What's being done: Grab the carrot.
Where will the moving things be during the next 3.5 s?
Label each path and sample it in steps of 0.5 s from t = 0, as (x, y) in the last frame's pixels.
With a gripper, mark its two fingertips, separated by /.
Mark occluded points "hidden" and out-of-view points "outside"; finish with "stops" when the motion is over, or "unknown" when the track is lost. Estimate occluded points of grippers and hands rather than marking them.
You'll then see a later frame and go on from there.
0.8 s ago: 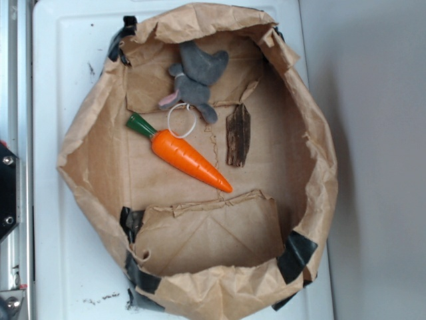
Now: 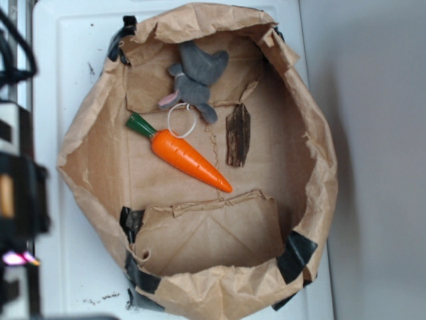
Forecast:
robot's right gripper: (31, 185)/(27, 301) (195, 220)/(152, 315) (229, 188)/(188, 270) (220, 177)/(184, 244) (218, 166)/(185, 219) (226, 164)/(198, 211) (226, 172)/(211, 199) (227, 182)/(210, 209)

